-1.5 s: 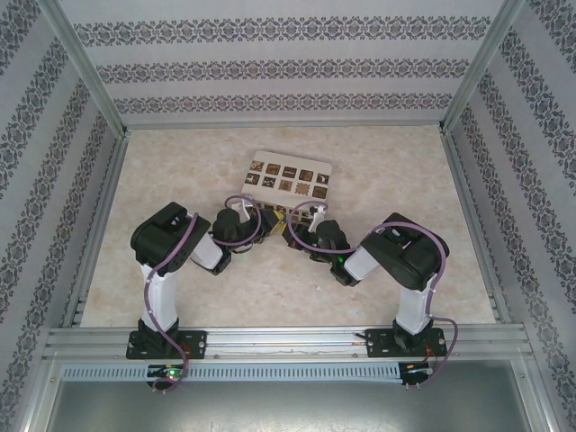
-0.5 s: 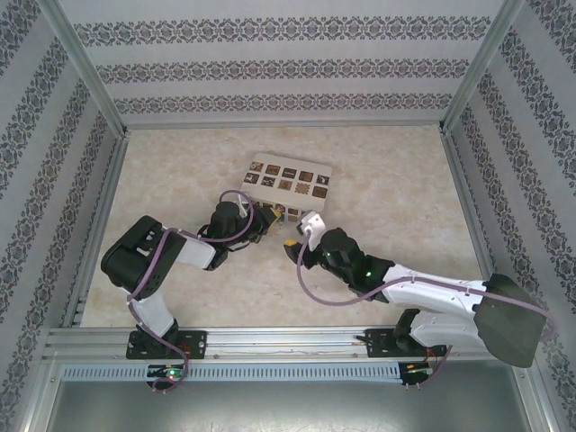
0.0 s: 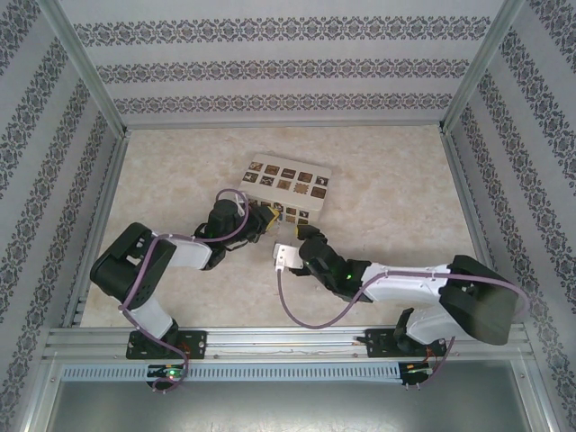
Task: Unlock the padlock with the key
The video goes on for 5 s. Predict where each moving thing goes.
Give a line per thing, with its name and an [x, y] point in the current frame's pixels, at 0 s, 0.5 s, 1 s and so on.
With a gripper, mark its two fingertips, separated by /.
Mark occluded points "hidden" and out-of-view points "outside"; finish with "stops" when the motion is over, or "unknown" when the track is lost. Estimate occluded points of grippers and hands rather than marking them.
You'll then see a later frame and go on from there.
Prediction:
beige box with picture squares: [284, 191] [283, 192] [283, 193] [282, 194] [282, 194] [282, 194] [282, 193] [286, 193] [291, 194] [297, 196] [301, 198]
small blue padlock: [278, 218] [277, 219] [276, 220] [275, 221] [275, 221] [275, 221] hidden hidden hidden [304, 224] [311, 228]
robot's left gripper: [275, 215]/[276, 214] [275, 217]/[275, 216] [274, 220]/[275, 219] [275, 221]/[275, 220] [275, 221]/[275, 220] [274, 221]/[275, 220] [275, 220]/[275, 219] [274, 222]/[275, 221] [274, 224]/[278, 216] [252, 214]/[261, 206] [226, 207]/[241, 200]
robot's right gripper: [292, 251]/[297, 230] [288, 234]/[291, 220] [283, 232]/[285, 223] [282, 232]/[283, 225] [278, 230]/[279, 225] [277, 228]/[277, 227] [276, 225]/[276, 225] [277, 226]/[277, 226] [284, 227]/[284, 227] [309, 229]/[309, 229] [317, 233]/[317, 233]

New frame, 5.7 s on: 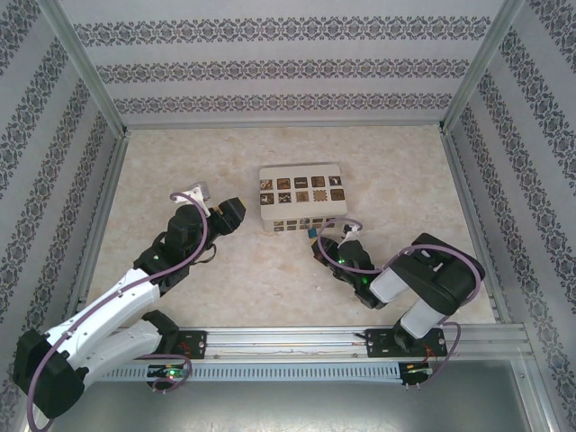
small blue padlock: [311, 231] [305, 232] [305, 232] [305, 232] [305, 232] [305, 232] [305, 232] [305, 232] [303, 231] stops
small silver key: [314, 239] [303, 240] [303, 240] [303, 240] [303, 240] [303, 240] [303, 240] [303, 240] [301, 238] [296, 236] [296, 237]
robot's left gripper: [225, 207]/[240, 202] [224, 208]/[241, 203] [227, 211]/[246, 206] [235, 213]/[252, 207] [246, 207]/[258, 200] [256, 196]/[267, 190] [259, 204]/[270, 198] stops
robot's right gripper: [315, 240]/[315, 240] [314, 241]/[318, 244] [317, 232]/[327, 240] [327, 226]/[347, 235] [322, 232]/[342, 240] [315, 228]/[333, 235] [308, 226]/[323, 231] [304, 223]/[317, 227] [299, 222]/[310, 224] [294, 221]/[303, 223] [295, 222]/[302, 223]

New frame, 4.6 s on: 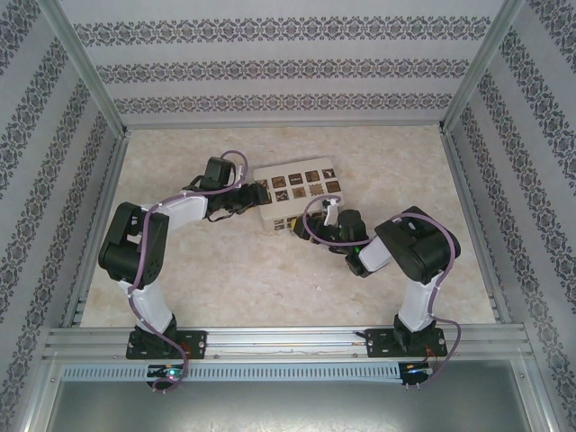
small blue padlock: [298, 230] [299, 230] [300, 231] [302, 231] [305, 230] [306, 228] [307, 224] [312, 220] [317, 220] [322, 223] [326, 226]
small silver key: [295, 236] [296, 237] [297, 238] [298, 239] [301, 238] [301, 235] [303, 230] [308, 226] [313, 226] [317, 229] [321, 231]
robot's left gripper: [256, 204]/[267, 198] [256, 204]/[267, 199] [255, 205]/[266, 200] [254, 210]/[264, 205] [256, 211]/[266, 206] [256, 213]/[267, 208] [257, 213]/[267, 208] [256, 214]/[267, 209] [254, 218]/[264, 212] [246, 211]/[257, 206] [225, 204]/[243, 201]
robot's right gripper: [293, 221]/[302, 223] [297, 223]/[302, 223] [301, 223]/[301, 223] [305, 224]/[305, 224] [309, 222]/[309, 222] [311, 220]/[311, 220] [313, 214]/[313, 214] [317, 211]/[317, 211] [324, 210]/[324, 211] [328, 210]/[328, 210] [330, 216]/[330, 216]

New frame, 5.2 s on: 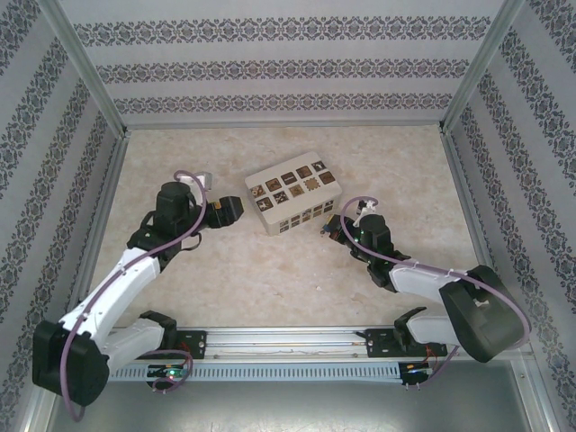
small blue padlock: [327, 227] [332, 227] [333, 226] [333, 227] [332, 239] [330, 254] [323, 271] [317, 277] [314, 276] stops
small silver key: [322, 232] [328, 233] [329, 231] [329, 233] [329, 247] [327, 263] [321, 280] [316, 287] stops
robot's left gripper: [219, 205]/[241, 203] [207, 205]/[235, 212] [203, 216]/[232, 228] [207, 213]/[235, 226] stops
robot's right gripper: [331, 218]/[331, 218] [335, 219]/[335, 219] [337, 216]/[337, 216] [338, 215]/[338, 215] [331, 227]/[331, 227] [331, 244]/[331, 244] [320, 263]/[320, 263] [315, 271]/[315, 271] [311, 270]/[311, 270] [311, 269]/[312, 270] [310, 263]/[316, 265]

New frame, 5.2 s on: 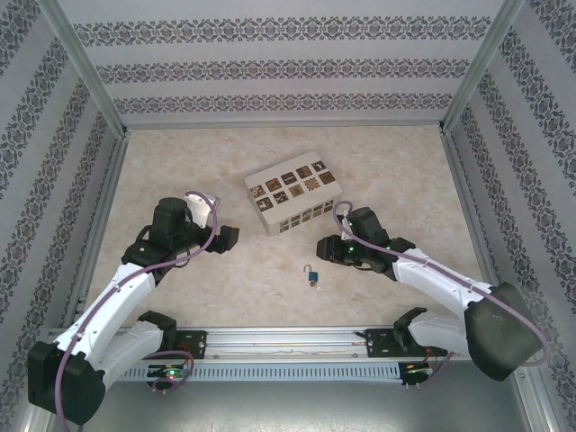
robot's left gripper: [208, 216]/[236, 229] [208, 215]/[235, 229] [206, 214]/[234, 228] [198, 211]/[228, 224] [177, 200]/[212, 208] [164, 206]/[198, 207] [162, 214]/[195, 214] [154, 212]/[188, 210] [159, 210]/[191, 210] [173, 206]/[205, 209] [173, 198]/[204, 200]
robot's right gripper: [317, 250]/[325, 253] [332, 228]/[345, 231] [355, 215]/[375, 221] [363, 207]/[391, 213] [373, 200]/[404, 205] [379, 209]/[412, 211] [375, 208]/[407, 210] [372, 201]/[403, 201] [374, 192]/[405, 193] stops

